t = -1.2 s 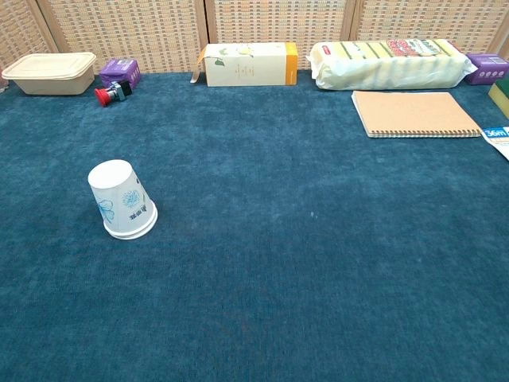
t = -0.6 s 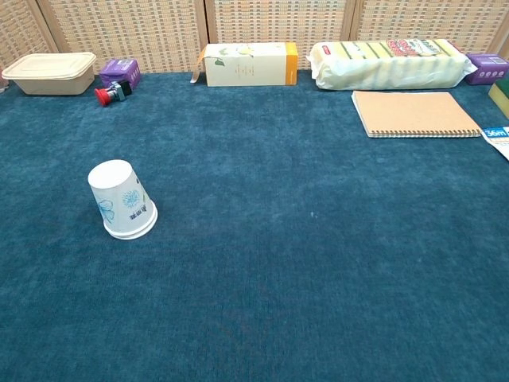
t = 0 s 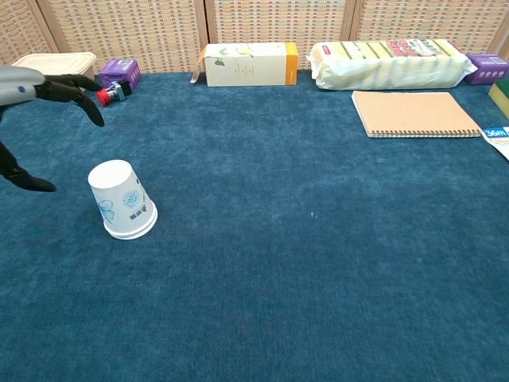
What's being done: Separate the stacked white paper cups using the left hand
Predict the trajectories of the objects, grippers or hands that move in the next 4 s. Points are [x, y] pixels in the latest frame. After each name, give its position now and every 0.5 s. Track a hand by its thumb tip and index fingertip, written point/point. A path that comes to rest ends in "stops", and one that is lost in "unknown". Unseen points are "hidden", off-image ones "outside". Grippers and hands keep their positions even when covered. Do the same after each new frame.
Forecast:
white paper cup with blue flowers: [122, 198] [122, 198] [121, 197] [116, 181] [75, 126] [45, 144] [60, 172] [84, 197] [82, 200]
white paper cup with green leaves: [123, 202] [123, 202] [123, 201] [124, 201] [123, 201] [123, 201] [128, 202] [133, 202] [134, 202]
left robot hand: [54, 189]/[103, 125] [88, 194]/[126, 145] [98, 192]/[127, 157] [94, 174]/[120, 142] [42, 116]/[71, 78] [13, 136]/[41, 100] [34, 165]/[61, 132] [66, 192]/[91, 160] [61, 195]/[95, 141]

